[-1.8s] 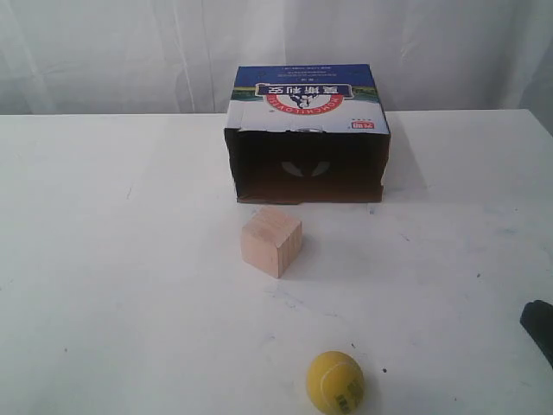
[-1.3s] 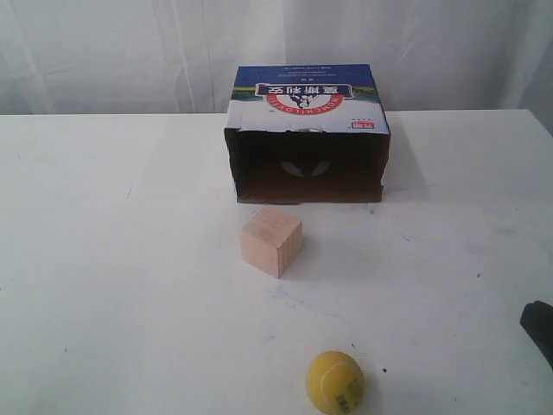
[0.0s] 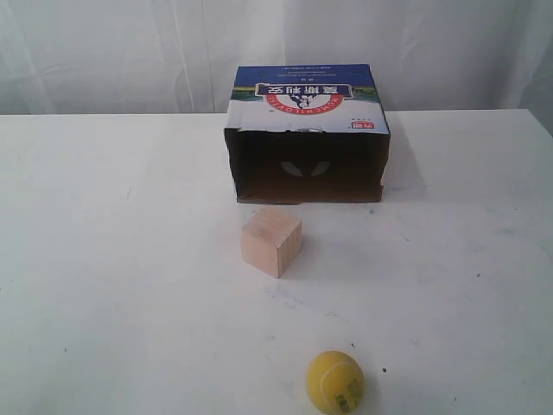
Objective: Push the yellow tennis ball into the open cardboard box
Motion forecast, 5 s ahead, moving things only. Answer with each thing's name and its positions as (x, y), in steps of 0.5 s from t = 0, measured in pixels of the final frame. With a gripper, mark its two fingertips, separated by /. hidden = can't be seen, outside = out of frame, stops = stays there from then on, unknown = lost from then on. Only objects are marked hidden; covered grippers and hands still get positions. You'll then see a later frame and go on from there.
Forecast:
yellow tennis ball: (335, 382) (335, 382) (335, 382) (335, 382) (336, 383) (339, 382) (355, 363) (388, 325) (395, 281) (401, 240) (401, 209)
robot's right gripper: outside (423, 299)/(423, 299) (325, 382)/(326, 382) (353, 353)/(353, 352) (350, 328)/(350, 328) (334, 373)/(334, 373) (375, 324)/(375, 324) (408, 272)/(408, 272) (412, 305)/(412, 305) (452, 266)/(453, 266) (444, 174)/(444, 174)

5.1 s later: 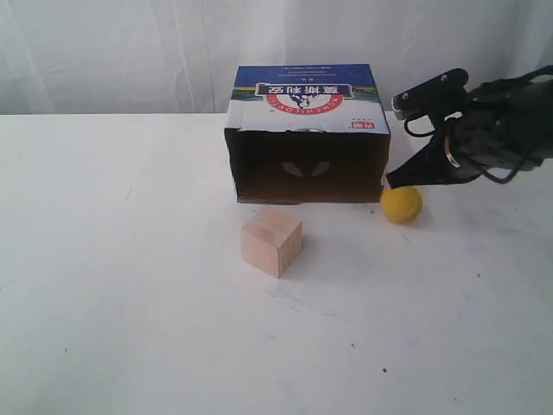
yellow tennis ball: (401, 203) (399, 203) (384, 202) (365, 201) (365, 204) (360, 203) hidden hidden hidden hidden hidden
robot's right gripper: (438, 167)/(438, 167) (425, 187)/(425, 187) (397, 194)/(398, 194) (362, 186)/(362, 186) (386, 162)/(386, 162) (374, 226)/(374, 225) (346, 162)/(346, 162) (373, 197)/(373, 197) (415, 172)/(415, 172) (471, 190)/(471, 190) (519, 297)/(519, 297)

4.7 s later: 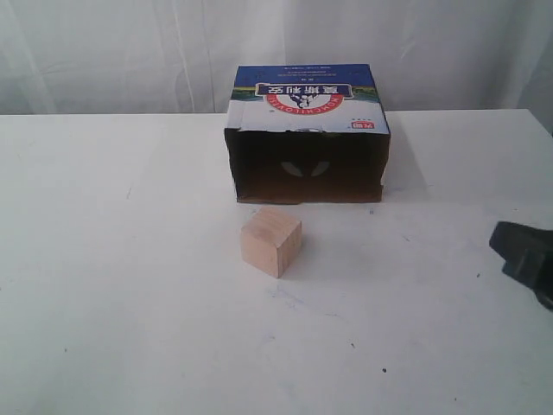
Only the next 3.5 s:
robot's right gripper: (497, 234)/(497, 234) (534, 318)/(534, 318) (548, 335)/(549, 335) (551, 328)/(551, 327) stops

